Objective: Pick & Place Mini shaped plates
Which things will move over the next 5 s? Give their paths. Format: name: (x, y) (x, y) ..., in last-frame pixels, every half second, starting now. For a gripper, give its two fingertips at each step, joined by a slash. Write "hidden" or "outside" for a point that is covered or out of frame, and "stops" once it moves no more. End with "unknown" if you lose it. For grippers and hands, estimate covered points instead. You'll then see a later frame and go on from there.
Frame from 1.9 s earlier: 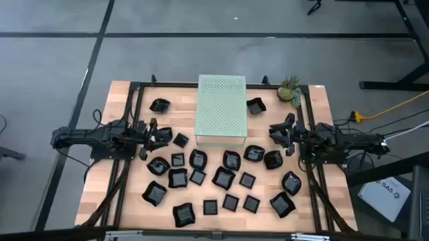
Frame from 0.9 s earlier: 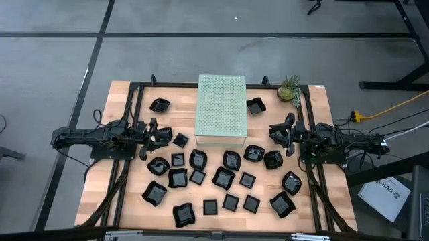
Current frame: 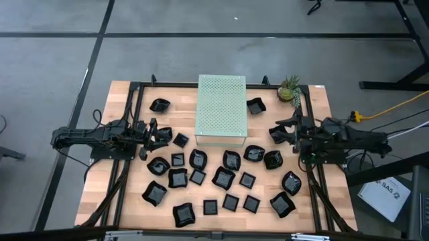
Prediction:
black wavy square plate: (223, 178) (223, 178) (223, 178) (223, 178) (223, 178) (223, 178) (223, 178) (223, 178) (223, 178) (223, 177) (213, 162)
black leaf-shaped plate: (232, 160) (232, 160) (232, 160) (232, 160) (232, 160) (232, 160) (232, 160) (232, 157) (231, 154) stops
robot's right gripper: (273, 133)/(274, 124) (271, 129)/(272, 120) (256, 144)/(256, 134) (247, 162)/(246, 151) (236, 179)/(232, 168) (234, 187)/(228, 178) (233, 189)/(227, 181) (231, 186)/(229, 183) (230, 184)/(230, 184) (226, 187)/(225, 187) (214, 179)/(214, 179)

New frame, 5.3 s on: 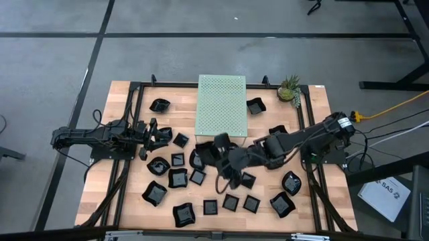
black wavy square plate: (207, 153) (207, 118) (217, 89) (224, 83) (225, 82) (225, 82) (223, 83) stops
robot's right gripper: (209, 163)/(209, 162) (206, 128)/(206, 128) (215, 98)/(215, 98) (221, 91)/(221, 91) (222, 91)/(222, 91) (221, 91)/(221, 90) (221, 92)/(221, 89) (221, 94)/(221, 88) (227, 117)/(227, 111) (230, 137)/(230, 131) (233, 164)/(234, 159)

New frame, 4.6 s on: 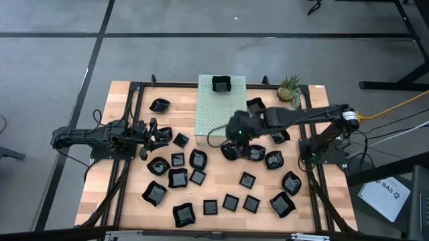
robot's right gripper: (231, 143)/(231, 137) (234, 169)/(235, 163) (245, 187)/(247, 182) (266, 183)/(269, 179) (272, 177)/(274, 172) (270, 176)/(272, 171) (270, 173)/(272, 168) (269, 171)/(270, 166) (269, 170)/(270, 166) (269, 168)/(269, 167) (267, 170)/(267, 170)

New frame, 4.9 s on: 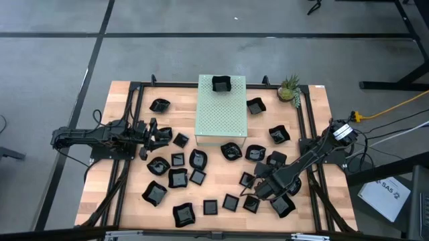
black leaf-shaped plate: (276, 163) (272, 158) (265, 147) (249, 124) (234, 109) stops
robot's right gripper: (268, 169)/(268, 169) (263, 169)/(263, 169) (258, 154)/(258, 154) (243, 130)/(243, 130) (229, 115)/(229, 115) (228, 113)/(228, 112) (230, 112)/(230, 111) (231, 114)/(231, 114) (229, 119)/(229, 114) (222, 127)/(222, 121) (215, 162)/(210, 157)

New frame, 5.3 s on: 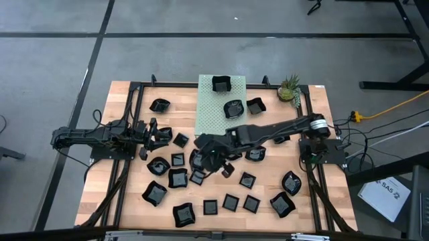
small black square plate: (198, 177) (198, 177) (198, 177) (198, 177) (198, 177) (199, 176) (200, 175) (200, 169) (203, 145) (206, 120) (208, 118)
robot's right gripper: (205, 166)/(201, 161) (204, 175)/(200, 170) (205, 184)/(200, 180) (204, 182)/(200, 178) (202, 179)/(200, 176) (202, 178)/(201, 178) (204, 179)/(204, 179) (203, 174)/(203, 174) (201, 148)/(201, 148) (209, 124)/(209, 124) (210, 121)/(210, 121)

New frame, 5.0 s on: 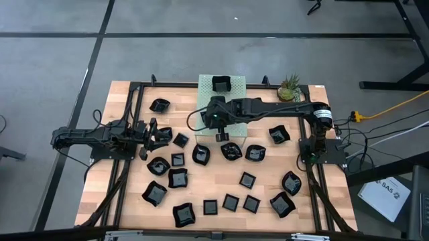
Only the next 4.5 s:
robot's right gripper: (210, 121)/(210, 121) (210, 126)/(210, 121) (208, 127)/(207, 119) (206, 138)/(205, 129) (207, 147)/(204, 138) (207, 153)/(204, 145) (204, 159)/(200, 151) (202, 164)/(198, 157) (203, 167)/(201, 161) (204, 167)/(201, 161)

